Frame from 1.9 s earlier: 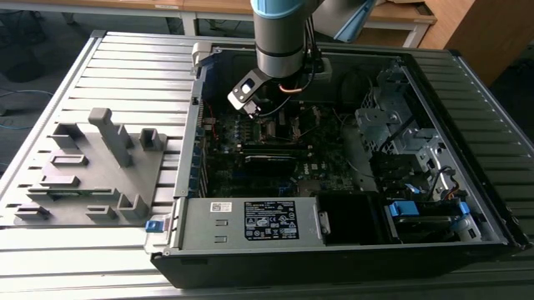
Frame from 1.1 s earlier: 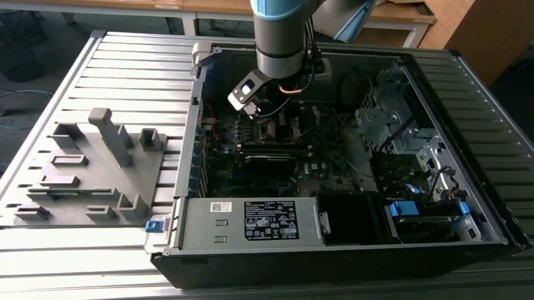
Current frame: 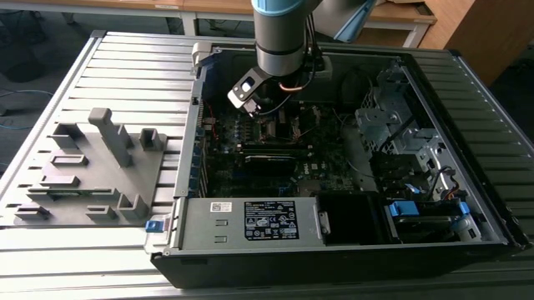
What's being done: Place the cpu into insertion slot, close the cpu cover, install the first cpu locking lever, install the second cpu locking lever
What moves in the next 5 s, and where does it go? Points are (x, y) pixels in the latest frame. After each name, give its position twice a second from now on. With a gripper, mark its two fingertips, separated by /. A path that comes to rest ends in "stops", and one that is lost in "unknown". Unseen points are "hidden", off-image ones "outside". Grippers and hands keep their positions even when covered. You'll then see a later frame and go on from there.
gripper: (285, 139)/(283, 122) (285, 136)/(283, 119) (285, 135)/(283, 117) (285, 135)/(283, 117) (285, 133)/(283, 119) (285, 130)/(284, 123) (284, 127)/(284, 126) (283, 127)/(283, 127) stops

